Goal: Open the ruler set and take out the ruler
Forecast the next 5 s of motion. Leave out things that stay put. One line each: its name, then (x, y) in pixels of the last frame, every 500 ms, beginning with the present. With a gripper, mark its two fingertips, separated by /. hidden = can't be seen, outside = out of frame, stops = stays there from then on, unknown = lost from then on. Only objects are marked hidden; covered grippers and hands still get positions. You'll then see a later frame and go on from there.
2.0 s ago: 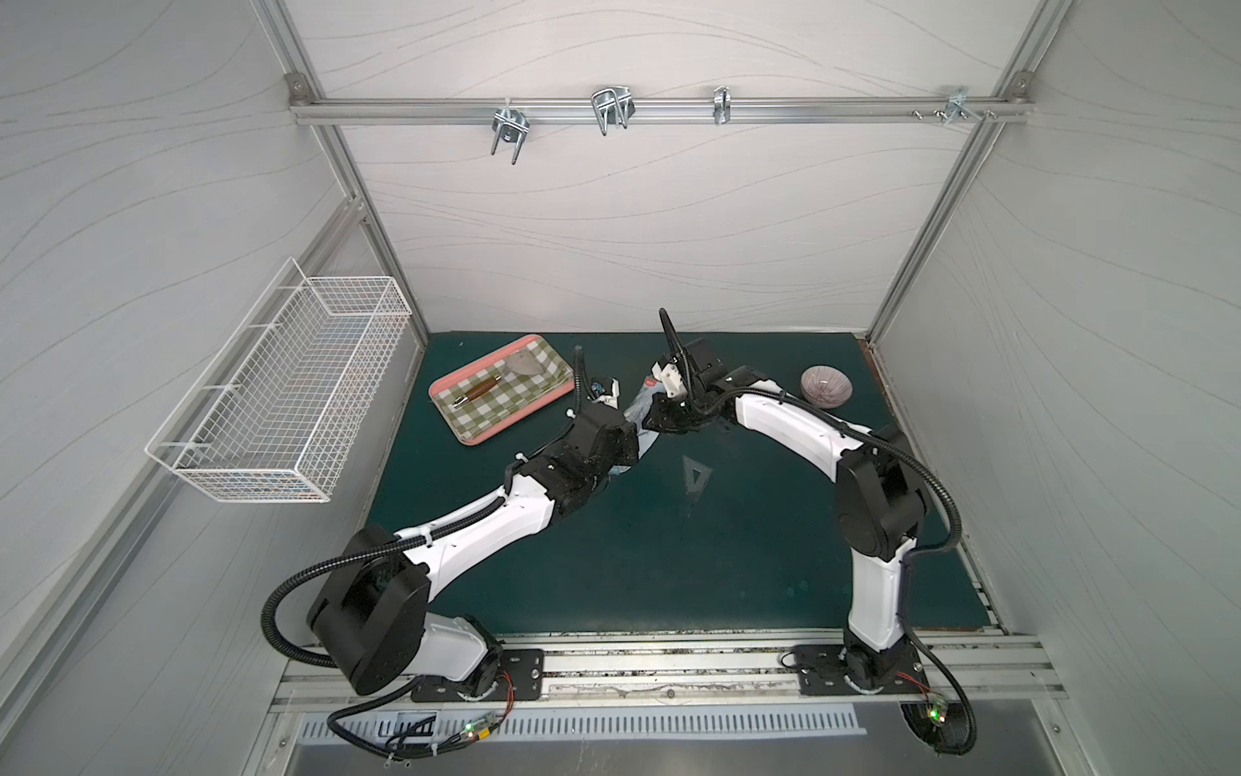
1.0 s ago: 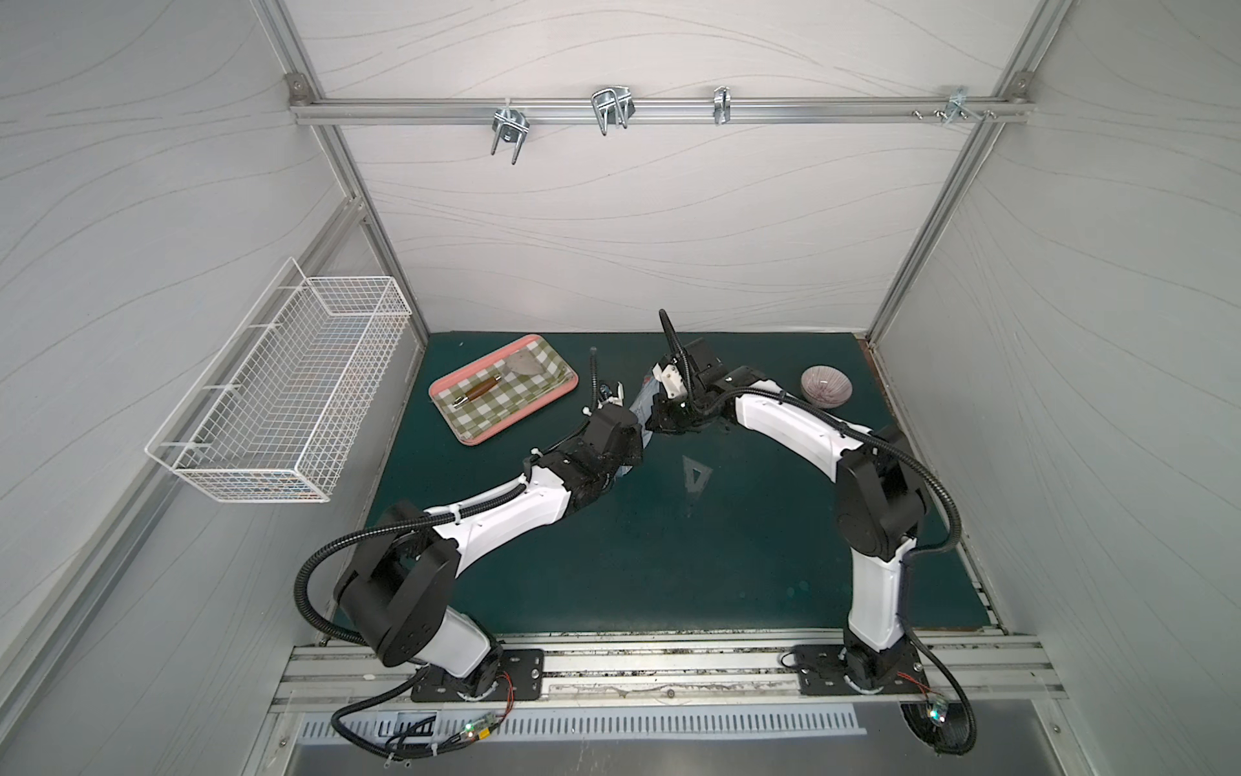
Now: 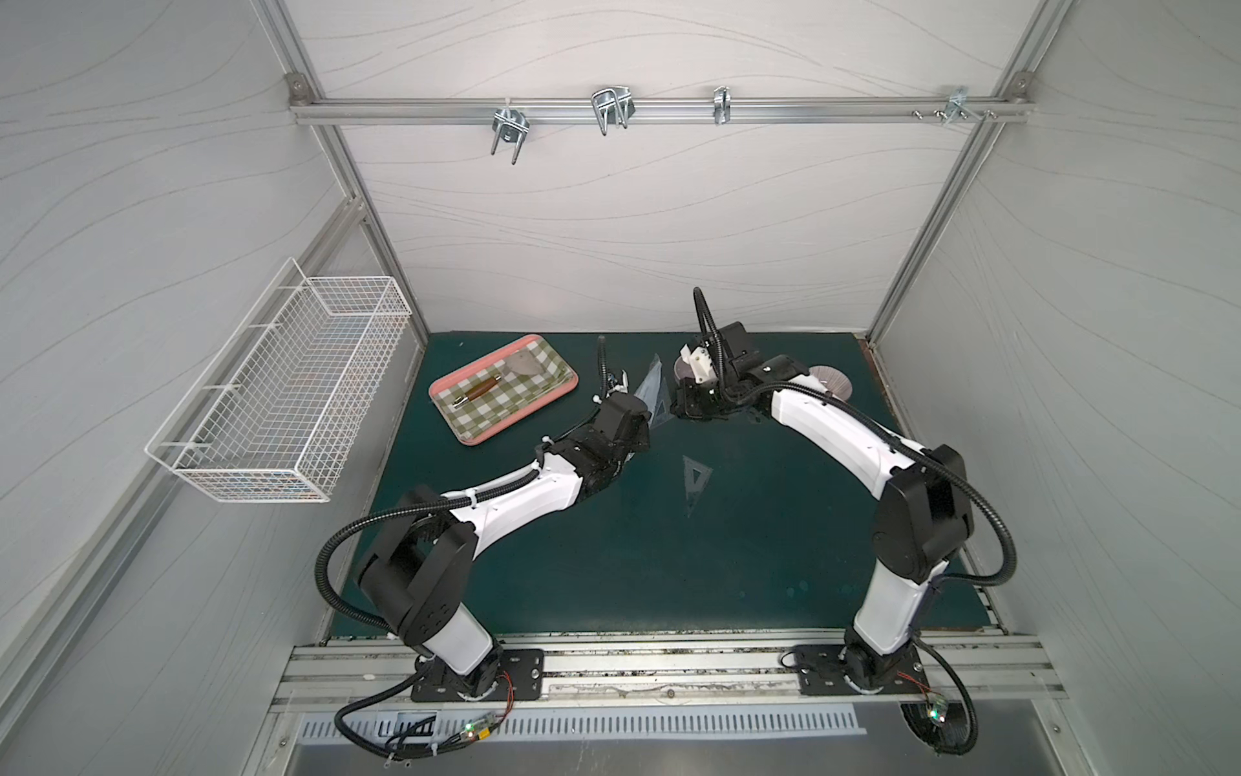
light blue ruler set pouch: (642, 405) (632, 400) (616, 401) (601, 402) (601, 403) (601, 404) (603, 406) (609, 413) (615, 419) stops
small clear triangle ruler: (661, 407) (679, 411) (670, 439) (661, 468) (652, 472) stops
left gripper: (636, 409)/(642, 413) (628, 404)/(634, 407) (612, 407)/(617, 411) (597, 409)/(603, 413) (597, 410)/(603, 414) (597, 411)/(603, 415) (599, 413)/(604, 417) (603, 417)/(609, 421) (609, 421)/(615, 425) stops
right gripper: (669, 407)/(671, 413) (690, 407)/(692, 413) (683, 431)/(685, 437) (674, 455)/(676, 461) (662, 462)/(665, 467) (661, 461)/(667, 468) (666, 458)/(674, 466) (651, 431)/(658, 439) (620, 417)/(626, 425) stops

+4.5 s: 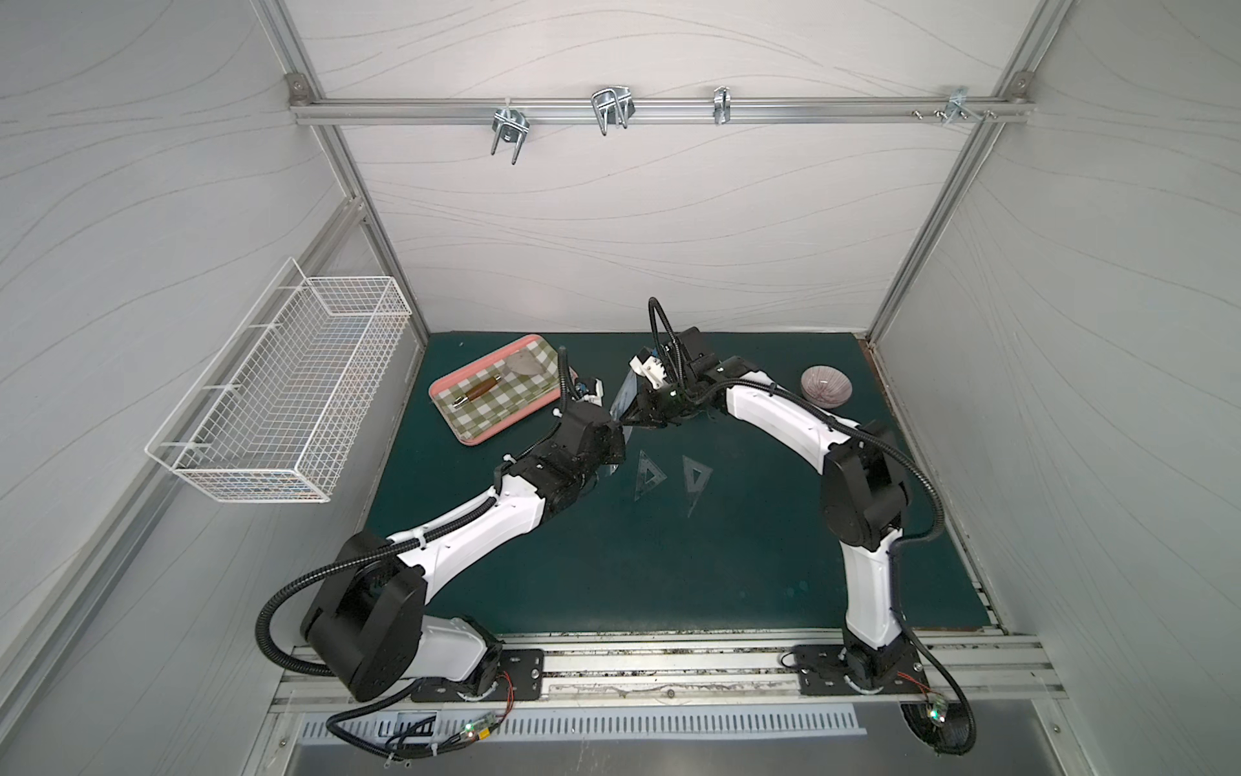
clear straight ruler: hidden hidden hidden hidden hidden (634, 431) (642, 422) (654, 400) (697, 413) (727, 452) (738, 483)
right gripper: (620, 417)/(626, 425) (622, 417)/(626, 425) (622, 419)/(626, 427) (622, 422)/(626, 428) (624, 423)/(628, 427) (630, 420)/(634, 424) (640, 410)/(642, 416) (655, 385)/(657, 390) (698, 393)/(700, 399) (729, 431)/(731, 437) (740, 460)/(742, 466)

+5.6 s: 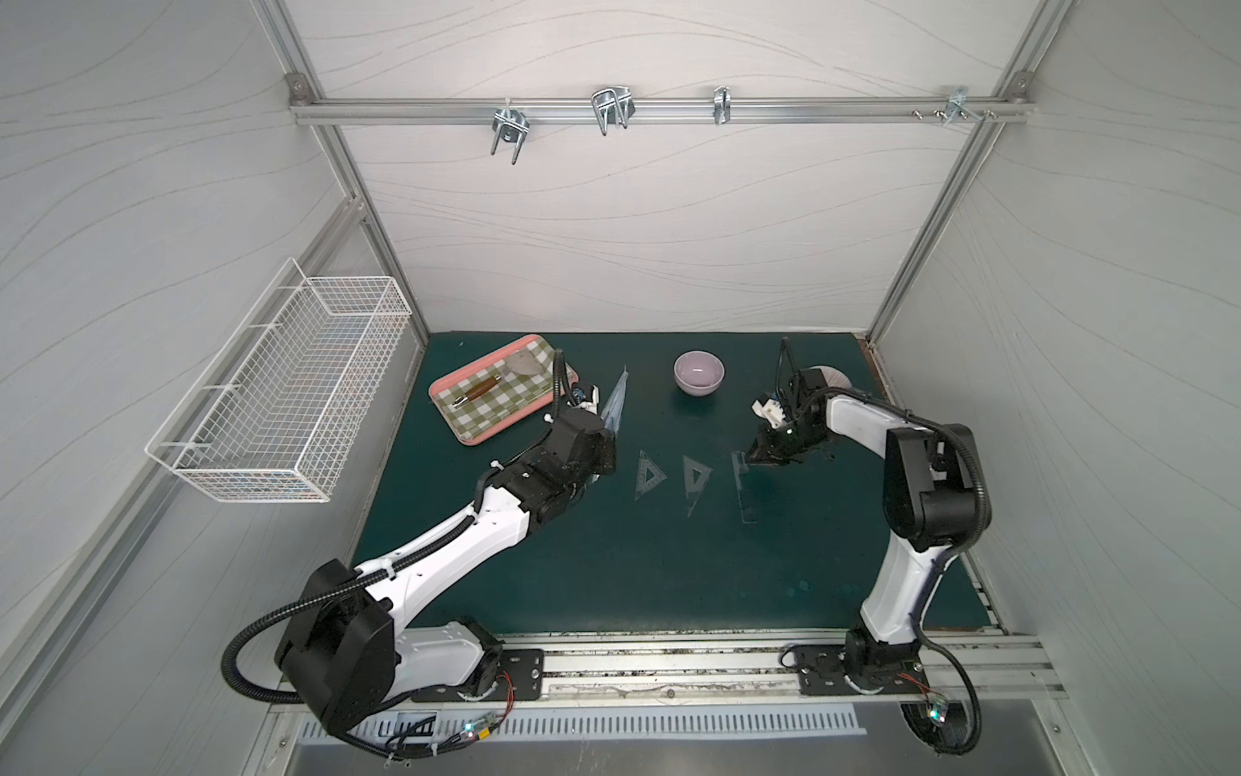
right gripper: (743, 456)/(748, 464) (731, 446)/(737, 454) (655, 409)/(661, 417) (617, 407)/(622, 415) (621, 420)/(627, 428) (624, 430)/(628, 436) (624, 433)/(628, 438) (623, 433)/(627, 438) (624, 433)/(628, 438) (626, 434)/(630, 438) (645, 420)/(648, 425)

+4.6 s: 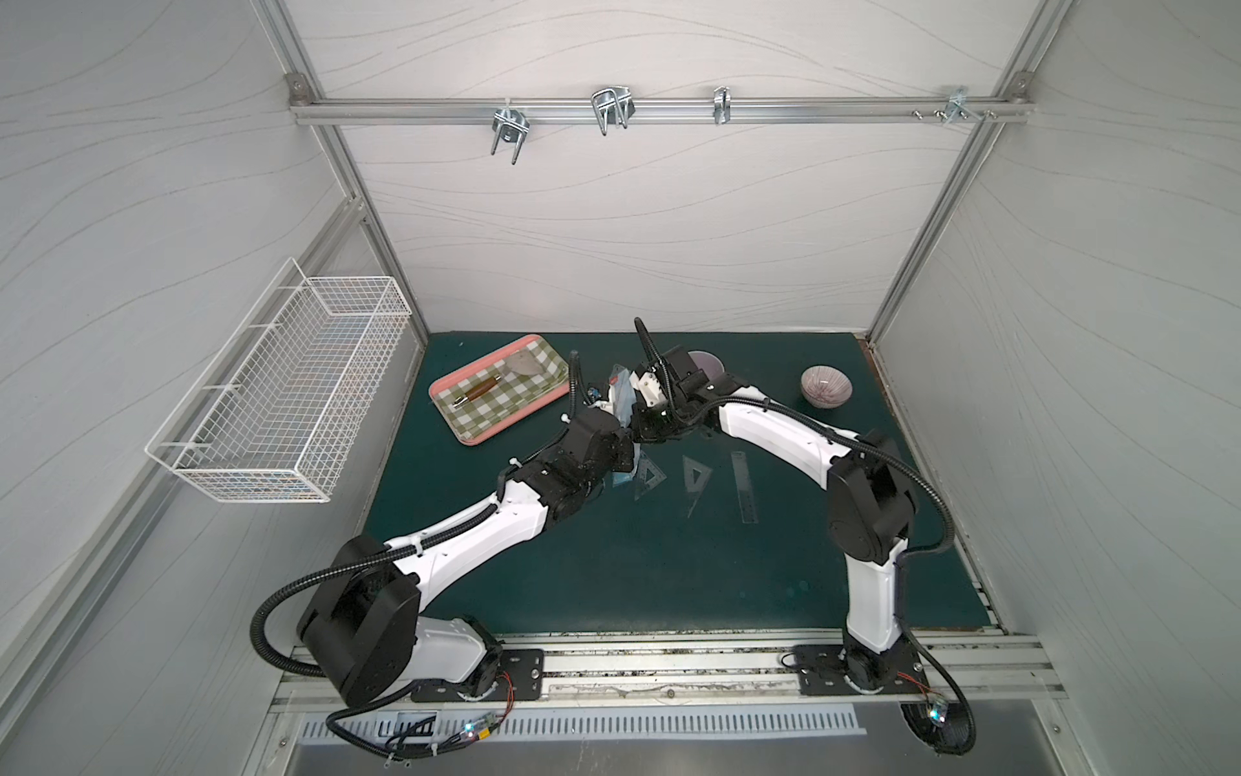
light blue ruler set pouch: (622, 425) (620, 419) (618, 414) (593, 407) (587, 417) (589, 421) (591, 423) (595, 428) (591, 440) (601, 438) (599, 458)
clear protractor: hidden hidden (677, 405) (719, 419) (764, 444) (789, 460) (786, 478) stops
left gripper: (620, 431)/(626, 435) (617, 425)/(623, 429) (614, 419)/(620, 423) (589, 415)/(595, 419) (584, 423)/(589, 427) (586, 427)/(591, 431) (587, 428)/(593, 432) (589, 432)/(595, 436) (586, 444)/(591, 448) (587, 438)/(591, 444) (586, 450)/(587, 458)
right gripper: (626, 435)/(630, 438) (650, 417)/(653, 421) (673, 399)/(675, 404) (725, 405)/(727, 411) (772, 429)/(774, 435) (795, 444)/(797, 450) (792, 462)/(794, 468) (794, 472)/(799, 479) (797, 469)/(807, 481) (778, 438)/(791, 446) (781, 427)/(797, 438)

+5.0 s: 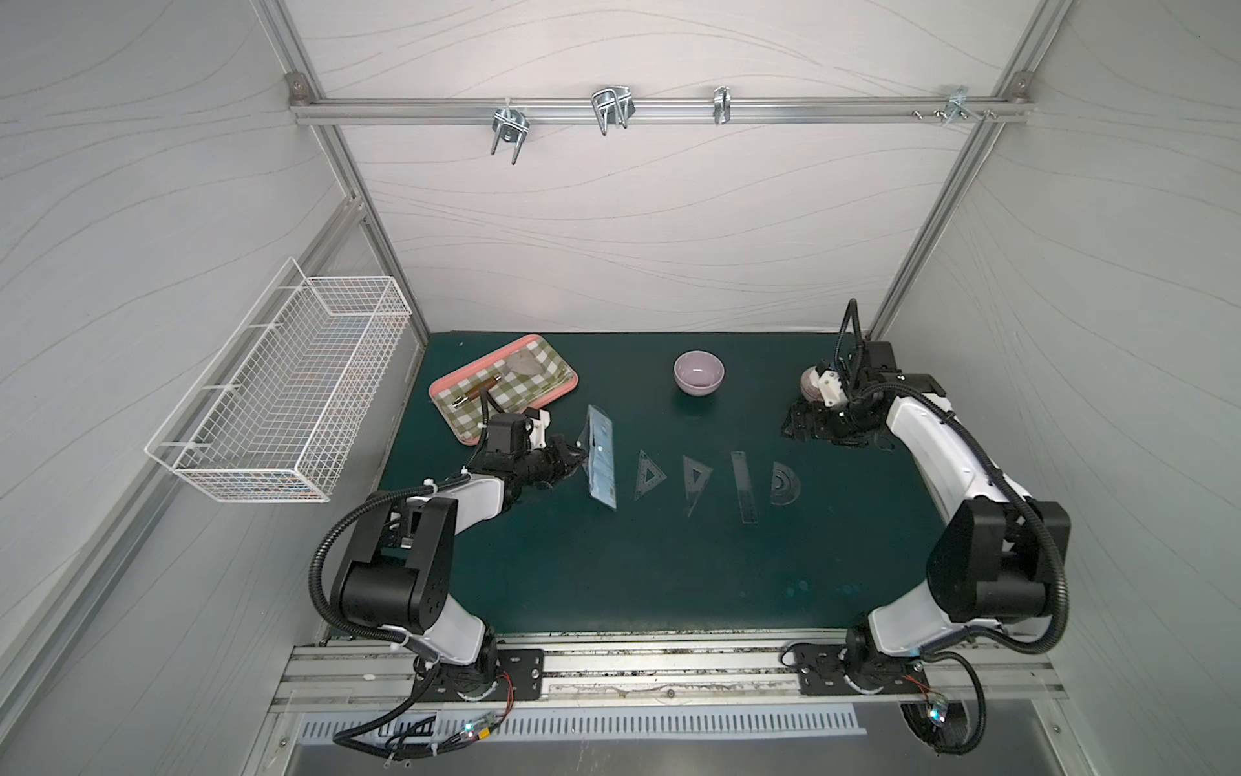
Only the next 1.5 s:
left gripper: (586, 450)/(587, 458) (565, 453)/(568, 472) (543, 438)/(549, 468) (526, 446)/(532, 479)
right gripper: (781, 427)/(797, 438) (780, 431)/(792, 448) (781, 442)/(783, 471) (783, 449)/(781, 482)

